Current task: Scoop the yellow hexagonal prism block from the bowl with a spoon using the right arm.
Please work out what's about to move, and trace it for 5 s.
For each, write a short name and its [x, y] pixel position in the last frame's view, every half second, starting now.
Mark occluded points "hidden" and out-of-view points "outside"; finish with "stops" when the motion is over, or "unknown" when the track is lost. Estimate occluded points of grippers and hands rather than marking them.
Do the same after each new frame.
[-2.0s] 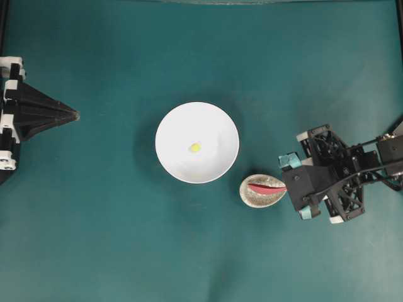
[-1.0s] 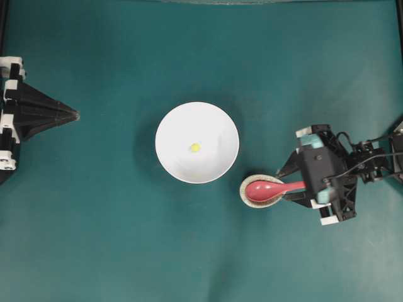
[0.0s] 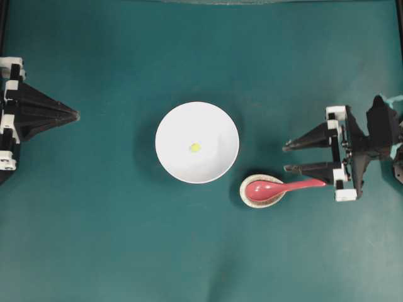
red spoon: [282, 187] [282, 187] [282, 187] [282, 187] [282, 187] [281, 187] [274, 172] [266, 156] [257, 141] [246, 137] [234, 139]
robot's right gripper: [298, 156] [297, 174] [301, 182] [302, 185] [302, 185] [302, 183] [296, 169] [287, 148] [277, 135] [250, 131] [238, 134]

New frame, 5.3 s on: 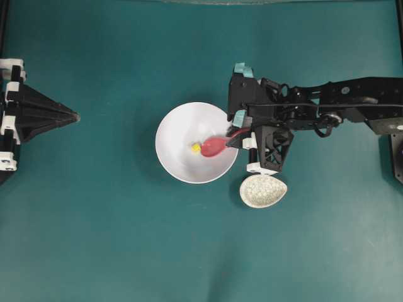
red spoon: [227, 140] [220, 139] [214, 138] [210, 139] [208, 140] [205, 142] [201, 143] [201, 143] [201, 143] [201, 139] [207, 127]
yellow hexagonal block: [195, 147] [187, 145] [179, 143] [175, 143] [173, 143] [172, 143] [170, 143] [181, 143] [181, 143] [181, 140] [186, 128]
robot's right gripper: [237, 135] [231, 134] [222, 133] [220, 135] [221, 137] [219, 137] [216, 139] [216, 139] [216, 139] [215, 134] [224, 118]

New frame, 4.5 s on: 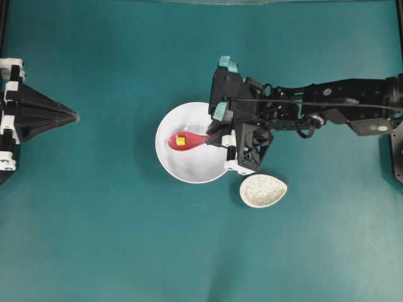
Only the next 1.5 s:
red spoon: [201, 140] [207, 127] [213, 115] [219, 103]
yellow hexagonal block: [181, 140] [186, 128] [191, 117] [196, 105]
robot's right gripper: [215, 134] [224, 120] [237, 102] [245, 96]

